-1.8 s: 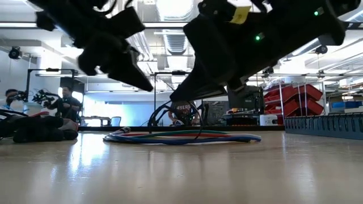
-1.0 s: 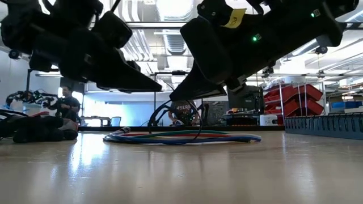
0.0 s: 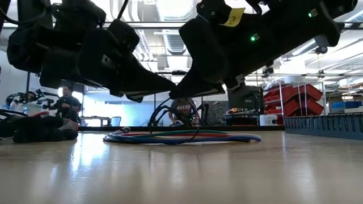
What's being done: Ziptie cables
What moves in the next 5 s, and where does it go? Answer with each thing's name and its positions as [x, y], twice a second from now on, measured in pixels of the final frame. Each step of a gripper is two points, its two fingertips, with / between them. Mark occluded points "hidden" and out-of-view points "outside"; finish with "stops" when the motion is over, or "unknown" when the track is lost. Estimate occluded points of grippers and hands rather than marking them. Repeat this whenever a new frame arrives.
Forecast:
multicolored cable bundle: [181, 137] [181, 137] [181, 136] [181, 133] [182, 132] [182, 133] [183, 133] [183, 134] [174, 136] [169, 137] [170, 137]
black zip tie: [175, 114] [172, 113] [171, 112] [170, 103] [173, 102] [176, 104] [178, 104] [179, 105] [180, 106] [183, 108] [185, 110]
left gripper: [176, 86]/[174, 88] [130, 63]/[129, 65] [114, 57]/[112, 60] [126, 59]/[124, 62] [132, 68]/[131, 70] [137, 78]/[136, 81] [138, 101]/[137, 104] [131, 126]/[129, 127] [97, 132]/[95, 132] [91, 112]/[88, 113] [87, 110]/[85, 111]
right gripper: [169, 95]/[171, 98] [170, 94]/[173, 98] [170, 92]/[172, 96] [168, 81]/[170, 85] [171, 80]/[174, 84] [176, 82]/[179, 86] [179, 83]/[182, 87] [179, 84]/[182, 88] [179, 84]/[181, 88] [180, 87]/[183, 91] [182, 89]/[185, 93]

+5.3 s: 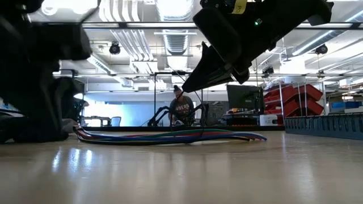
multicolored cable bundle: [170, 137] [171, 137] [180, 135] [189, 133] [182, 133] [174, 134] [167, 134] [165, 133] stops
black zip tie: [185, 109] [185, 109] [182, 109] [178, 108] [179, 110] [181, 111] [182, 113] [187, 113] [194, 113] [204, 112] [211, 111]
left gripper: [61, 137]/[58, 137] [103, 144]/[98, 144] [105, 131]/[101, 132] [108, 118]/[104, 120] [106, 123]/[102, 124] [103, 127]/[100, 127] [99, 131]/[96, 131] [92, 129]/[90, 129] [114, 105]/[112, 106] [155, 80]/[153, 83] [181, 84]/[180, 88]
right gripper: [182, 88]/[185, 92] [181, 87]/[184, 91] [180, 88]/[182, 92] [178, 89]/[181, 93] [181, 92]/[183, 96] [183, 95]/[186, 98] [185, 97]/[188, 100] [188, 97]/[191, 100] [193, 97]/[196, 100] [202, 93]/[206, 96] [210, 92]/[213, 95]

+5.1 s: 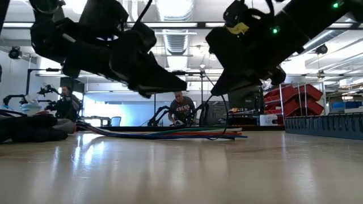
black zip tie: [213, 111] [214, 106] [214, 106] [214, 106] [213, 106] [213, 101] [212, 97] [212, 92] [212, 94] stops
left gripper: [187, 85]/[185, 89] [205, 81]/[202, 85] [218, 87]/[215, 90] [218, 82]/[215, 85] [218, 76]/[216, 80] [192, 66]/[187, 74] [166, 55]/[159, 69] [140, 45]/[130, 63] [174, 65]/[169, 76] [209, 85]/[207, 88] [220, 80]/[217, 84]

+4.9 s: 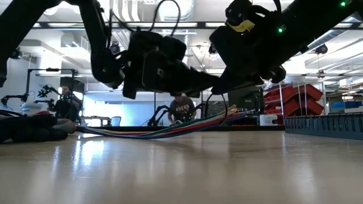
black zip tie: [213, 95] [214, 96] [214, 96] [215, 97] [208, 86] [196, 83] [198, 92] [206, 94] [200, 86] [197, 82] [197, 82]
left gripper: [220, 79]/[216, 83] [222, 83]/[219, 86] [221, 83]/[219, 86] [221, 84]/[218, 88] [196, 66]/[195, 69] [160, 63]/[157, 64] [157, 87]/[146, 78] [183, 94]/[168, 87] [166, 53]/[153, 57] [140, 33]/[130, 34] [164, 67]/[155, 82]

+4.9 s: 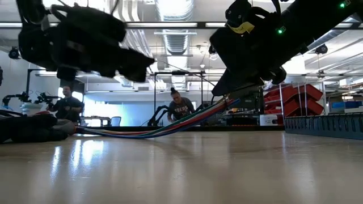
multicolored cable bundle: [161, 127] [161, 127] [160, 126] [159, 126] [158, 126] [159, 129] [160, 132] [161, 135] stops
black zip tie: [197, 82] [197, 82] [196, 81] [195, 79] [193, 82] [191, 92] [188, 102] [213, 109] [235, 112] [238, 113] [233, 111]
left gripper: [155, 60]/[145, 78] [199, 95]/[196, 98] [202, 87]/[200, 90] [206, 79]/[204, 82] [200, 78]/[198, 81] [180, 87]/[178, 90] [161, 96]/[158, 98] [143, 105]/[147, 92] [147, 91]/[141, 93] [177, 94]/[171, 106] [203, 107]/[201, 112]
right gripper: [212, 92]/[214, 96] [211, 92]/[214, 95] [210, 91]/[213, 94] [209, 90]/[212, 93] [210, 88]/[214, 92] [214, 86]/[220, 91] [217, 84]/[227, 89] [220, 90]/[226, 94] [248, 95]/[248, 95] [254, 108]/[250, 104] [240, 118]/[236, 114]

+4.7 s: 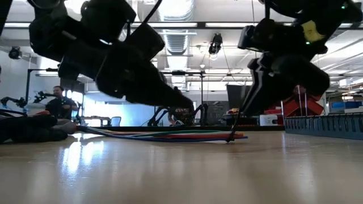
black zip tie: [238, 113] [229, 110] [222, 106] [222, 103] [222, 98] [221, 92] [220, 85] [218, 78] [212, 79] [205, 82] [190, 95]
left gripper: [193, 104]/[192, 111] [209, 108]/[207, 113] [223, 110]/[220, 113] [227, 102]/[224, 108] [228, 100]/[226, 105] [229, 97]/[227, 101] [231, 91]/[229, 95] [233, 86]/[230, 90] [227, 95]/[224, 99] [220, 102]/[215, 107] [205, 104]/[200, 112]
right gripper: [246, 116]/[240, 112] [237, 119]/[233, 115] [230, 122]/[226, 118] [230, 120]/[226, 116] [230, 118]/[226, 115] [230, 119]/[226, 116] [230, 121]/[227, 117] [231, 122]/[227, 119] [226, 116]/[222, 112] [222, 114]/[217, 110] [220, 131]/[211, 126]

